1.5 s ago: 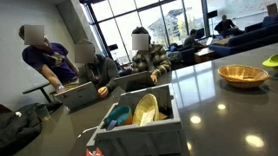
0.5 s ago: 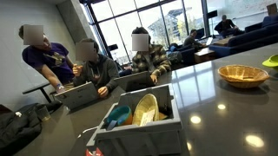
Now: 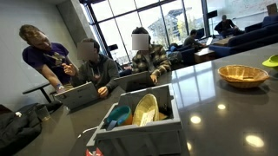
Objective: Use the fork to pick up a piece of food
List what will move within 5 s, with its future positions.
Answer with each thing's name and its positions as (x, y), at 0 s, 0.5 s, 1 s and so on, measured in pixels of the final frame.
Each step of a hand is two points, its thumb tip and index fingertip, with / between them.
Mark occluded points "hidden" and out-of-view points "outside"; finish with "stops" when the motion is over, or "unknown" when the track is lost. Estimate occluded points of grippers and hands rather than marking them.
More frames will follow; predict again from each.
hand (person in gray hoodie) on the left: (70, 65)/(63, 64) (70, 65)/(63, 64) (69, 65)/(62, 65) (69, 66)/(62, 65) (69, 65)/(62, 65) (78, 74)/(75, 74) outside outside outside outside outside

